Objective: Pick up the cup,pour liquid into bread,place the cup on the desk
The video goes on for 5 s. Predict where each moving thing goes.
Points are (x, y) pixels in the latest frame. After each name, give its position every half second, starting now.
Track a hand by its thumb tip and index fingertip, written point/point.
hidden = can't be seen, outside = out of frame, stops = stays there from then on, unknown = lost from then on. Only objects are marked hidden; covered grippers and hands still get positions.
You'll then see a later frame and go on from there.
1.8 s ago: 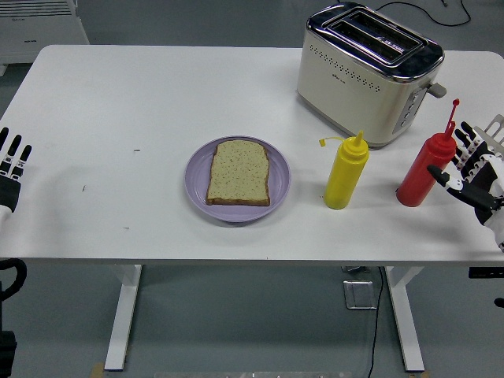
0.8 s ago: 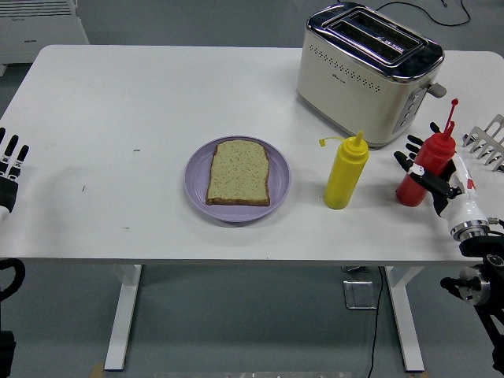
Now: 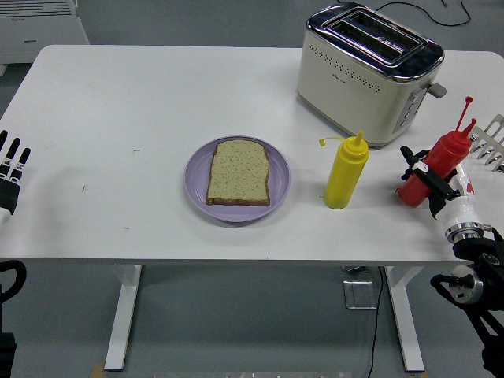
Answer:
red squeeze bottle: (436, 166) (452, 153) (475, 86) (395, 34) (313, 68) (313, 69) (316, 62) (330, 34) (386, 25) (460, 41) (489, 86)
right robot hand: (403, 148)/(421, 153) (421, 132)/(436, 141) (432, 72)/(449, 80) (353, 54)/(364, 25) (306, 91)/(309, 60) (306, 94)/(308, 60) (308, 86)/(309, 53) (319, 59)/(322, 29) (359, 39)/(368, 23) (416, 33)/(432, 36) (462, 56)/(477, 65)

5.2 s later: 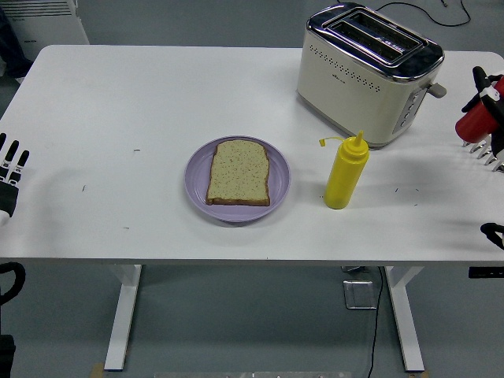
red squeeze bottle: (495, 107) (452, 141) (429, 156) (422, 163) (422, 165) (427, 166) (429, 169) (427, 173) stops
right robot hand: (477, 68)/(490, 79) (419, 123)/(432, 128) (399, 138)/(411, 143) (393, 146)/(404, 150) (396, 148)/(404, 150) (403, 149)/(411, 149) (407, 155)/(416, 149) (404, 169)/(424, 148) (415, 168)/(456, 149) (440, 163)/(476, 128) outside

